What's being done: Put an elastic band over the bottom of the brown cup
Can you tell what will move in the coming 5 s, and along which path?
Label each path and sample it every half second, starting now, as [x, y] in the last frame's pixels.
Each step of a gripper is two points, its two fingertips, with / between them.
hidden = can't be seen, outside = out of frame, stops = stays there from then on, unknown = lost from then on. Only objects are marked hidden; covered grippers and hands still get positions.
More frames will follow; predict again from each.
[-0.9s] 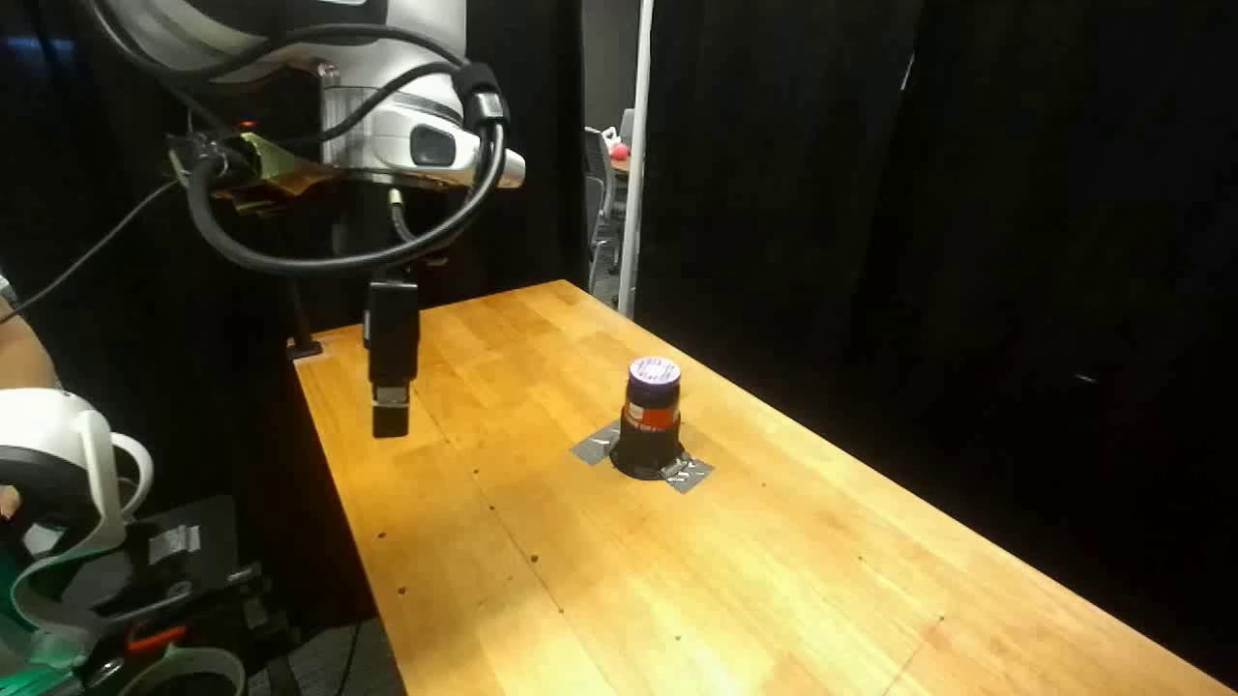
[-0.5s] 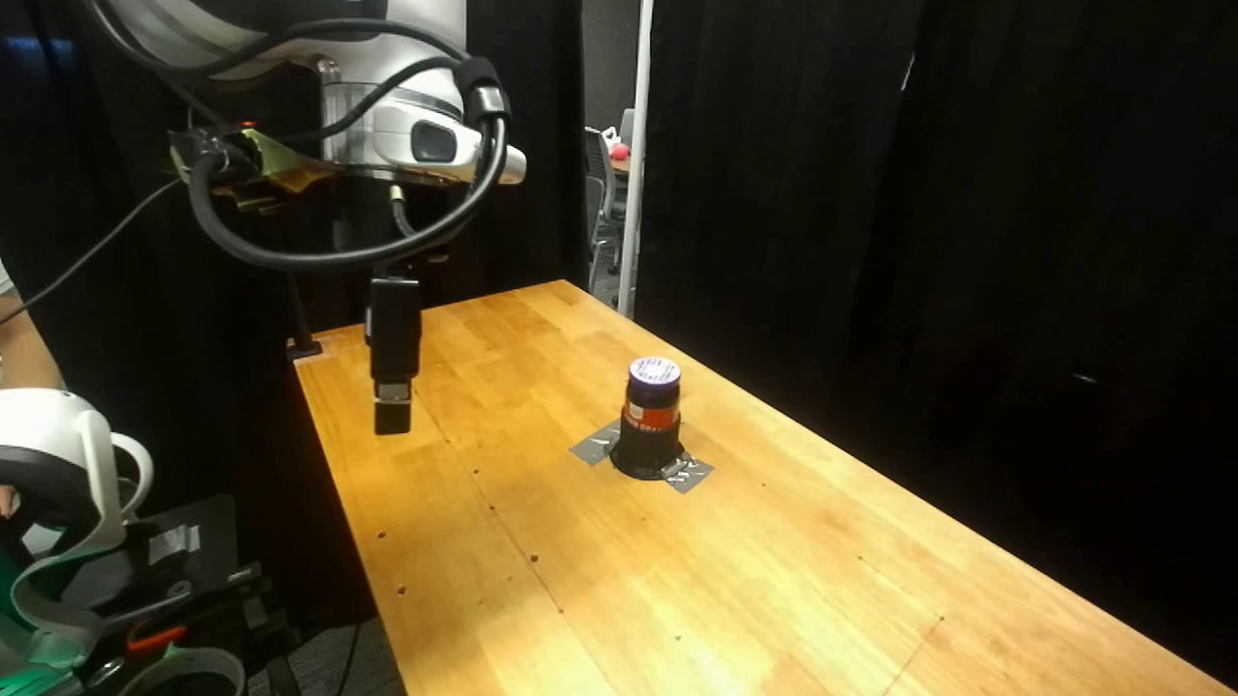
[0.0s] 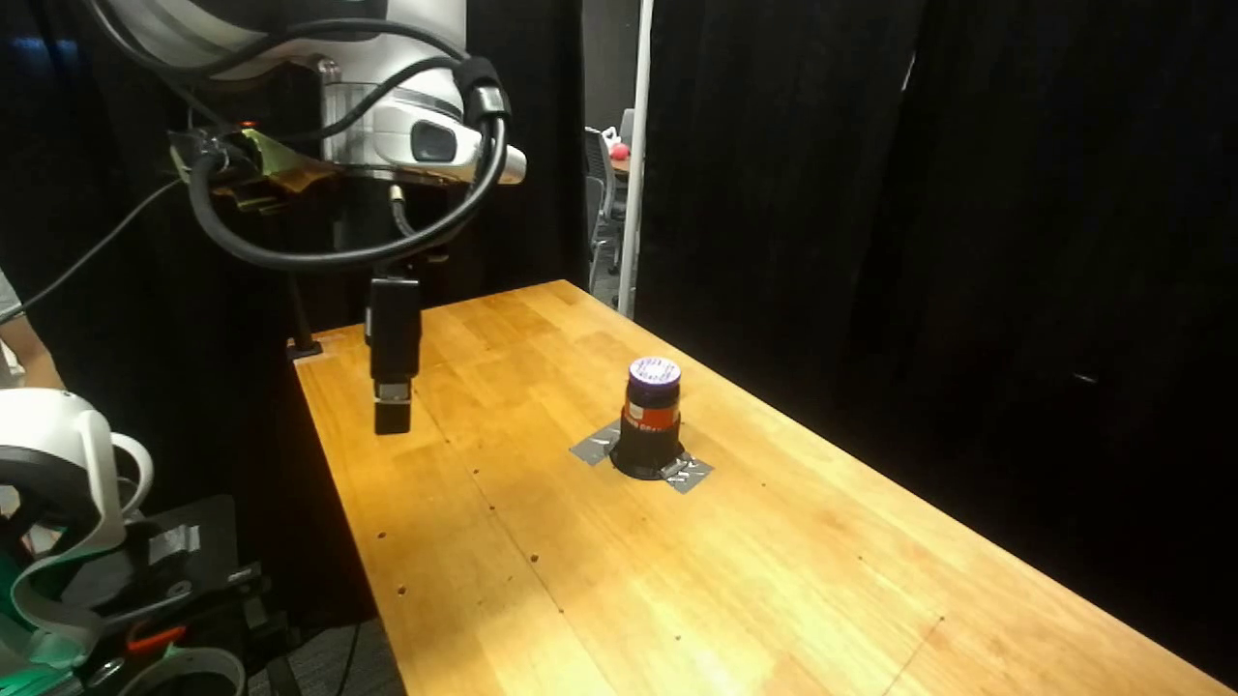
thin elastic band: [391, 389] [454, 329] [529, 329] [604, 333] [671, 340] [675, 360] [662, 365] [646, 372] [638, 389] stops
gripper: [396, 429]/[392, 393] [461, 367]/[442, 341] [590, 309]/[560, 284] [660, 339]/[629, 312] [683, 370]/[653, 339] [693, 395]/[663, 363] [673, 406]/[644, 374] [656, 409]/[624, 375] [649, 423]/[618, 387] [637, 420]/[616, 395] [621, 414]/[618, 411]

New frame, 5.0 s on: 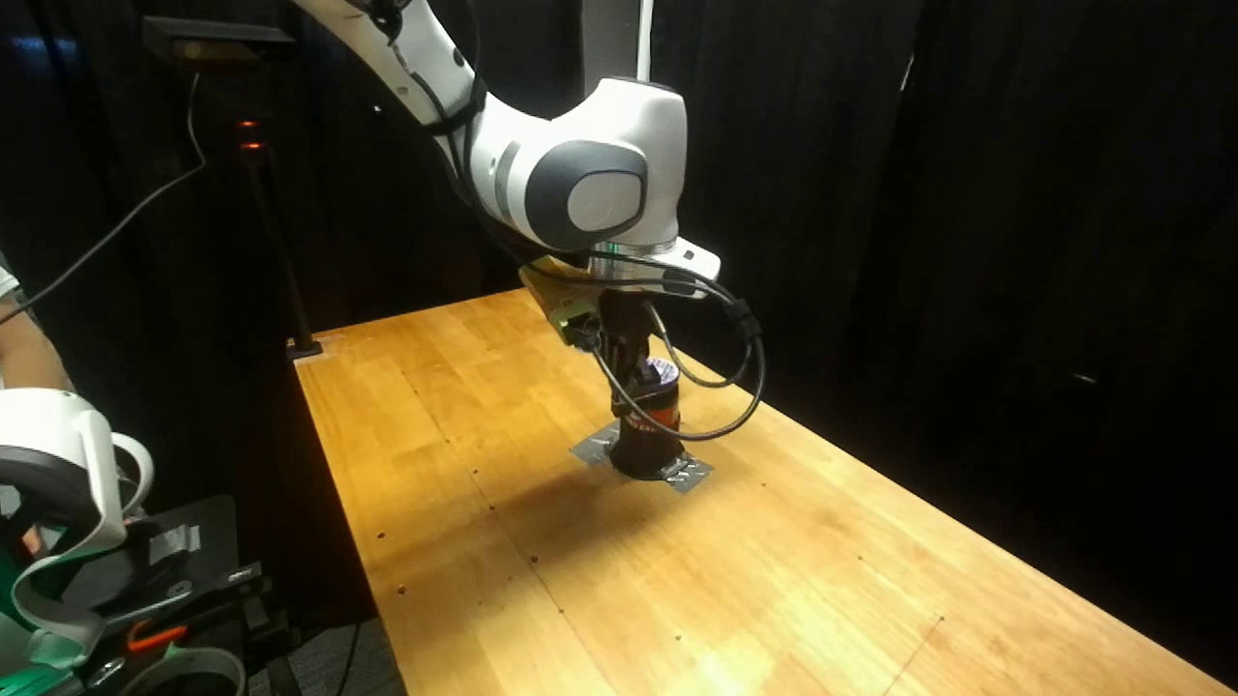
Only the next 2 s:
gripper: [621, 414]/[618, 411] [611, 419]/[609, 412] [599, 392]/[597, 386] [599, 389]/[597, 384] [601, 405]/[598, 399]

